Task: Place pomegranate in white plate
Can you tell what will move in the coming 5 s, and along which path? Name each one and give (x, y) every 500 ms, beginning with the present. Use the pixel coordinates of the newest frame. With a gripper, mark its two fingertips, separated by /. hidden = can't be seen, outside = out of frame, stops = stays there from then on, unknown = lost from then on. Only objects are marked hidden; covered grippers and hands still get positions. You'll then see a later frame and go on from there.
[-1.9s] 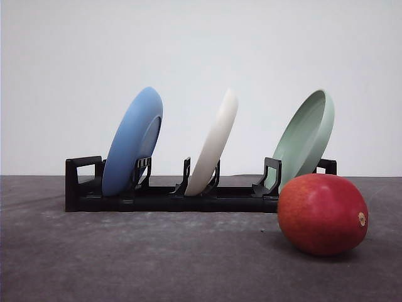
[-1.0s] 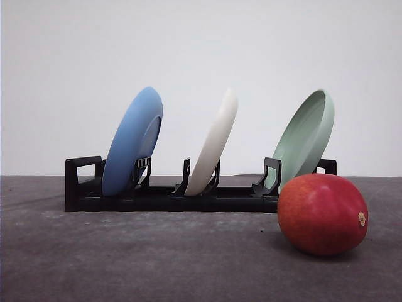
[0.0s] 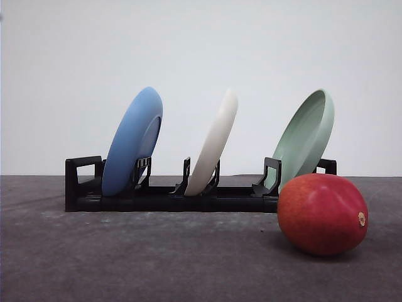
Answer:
white plate: (212, 142) (212, 142) (212, 142) (212, 142) (212, 142) (212, 140) (208, 123) (204, 103) (194, 54) (175, 73) (152, 131)
robot's left gripper: (8, 20)/(8, 19) (48, 41)/(65, 29) (99, 15)/(115, 0) (188, 65)/(209, 61) (222, 121)/(245, 121) (234, 133)/(240, 133) (232, 136)/(233, 136) (223, 80)/(224, 79) (211, 14)/(211, 13) (175, 37)/(175, 37) (133, 131)/(133, 131)
robot's right gripper: outside (382, 32)/(399, 42) stops

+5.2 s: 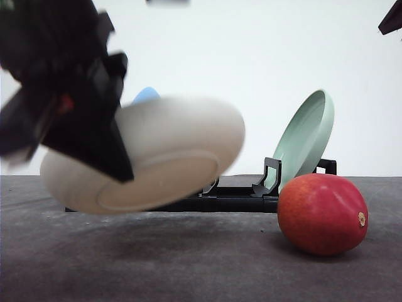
white plate: (143, 155) (161, 196) (176, 218) (163, 237) stops
red pomegranate: (323, 215) (323, 215) (323, 215) (323, 215) (323, 215) (323, 215) (323, 215) (323, 215) (323, 215) (325, 210) (270, 183)
robot's left gripper: (131, 161)/(131, 162) (147, 213)/(146, 214) (157, 200)/(148, 232) (153, 163)/(155, 184) (72, 82)/(93, 72) (26, 78)/(50, 66) (23, 85)/(46, 74) stops
robot's right gripper: (380, 31)/(399, 43) (380, 31)/(399, 43) (379, 29)/(398, 41) (378, 28)/(397, 40) (378, 28)/(397, 40) (375, 24)/(394, 39) (358, 90)/(386, 107) (291, 139)/(339, 161) (289, 202)/(341, 215) (294, 222)/(334, 232) (255, 145)/(288, 157)

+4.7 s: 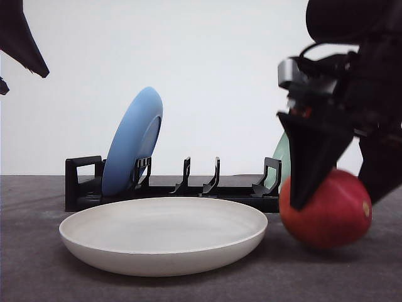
red pomegranate: (325, 208) (242, 171) (206, 185) (194, 207) stops
robot's left gripper: (22, 86)/(46, 75) (23, 85)/(46, 74) (24, 84)/(47, 73) (24, 84)/(47, 73) (24, 84)/(47, 73) (24, 84)/(47, 73) (31, 82)/(33, 82) (32, 81)/(33, 80) outside outside outside
robot's right gripper: (298, 215)/(338, 225) (219, 150)/(252, 161) (166, 203)/(203, 209) (157, 205)/(207, 213) (194, 88)/(234, 109) (323, 103)/(366, 121) (355, 112)/(357, 113) stops

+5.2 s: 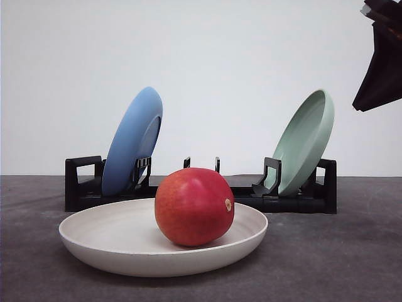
robot's right gripper: (353, 110)/(356, 111) (353, 110)/(356, 111) (401, 95)/outside outside outside outside stops

